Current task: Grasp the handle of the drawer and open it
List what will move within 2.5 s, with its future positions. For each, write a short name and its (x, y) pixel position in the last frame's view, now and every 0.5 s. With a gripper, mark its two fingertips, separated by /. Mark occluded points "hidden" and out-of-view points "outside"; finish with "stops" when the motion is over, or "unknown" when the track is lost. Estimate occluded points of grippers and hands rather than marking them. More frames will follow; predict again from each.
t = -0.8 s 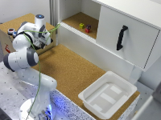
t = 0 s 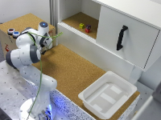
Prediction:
gripper: (46, 47)/(40, 42) (46, 47)/(41, 42) (46, 47)/(41, 42) (45, 46)/(44, 44) (45, 46)/(44, 45) (48, 48)/(47, 46)

